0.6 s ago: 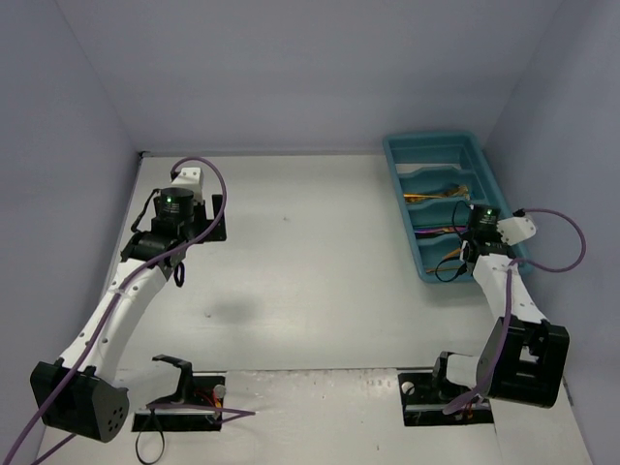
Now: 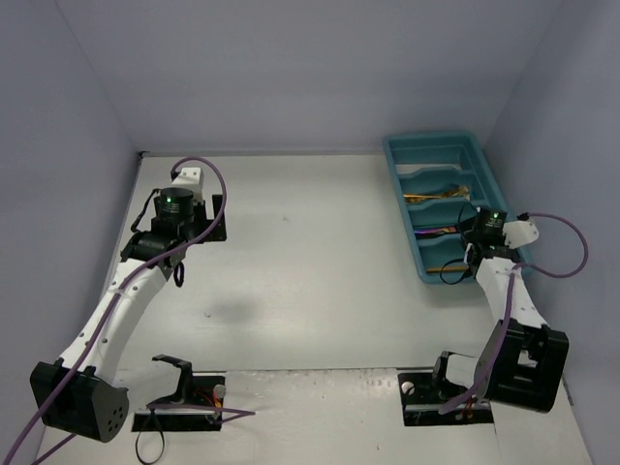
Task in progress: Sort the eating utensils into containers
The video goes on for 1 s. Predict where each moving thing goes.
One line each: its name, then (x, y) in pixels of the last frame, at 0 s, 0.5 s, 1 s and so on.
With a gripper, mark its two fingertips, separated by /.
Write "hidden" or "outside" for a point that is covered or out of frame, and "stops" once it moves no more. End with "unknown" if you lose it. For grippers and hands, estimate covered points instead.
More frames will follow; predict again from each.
robot's left gripper: (183, 225)/(221, 224) (179, 224)/(217, 223) (167, 222)/(206, 220)
robot's right gripper: (465, 229)/(479, 257) (456, 182)/(490, 204) (485, 226)/(536, 239)

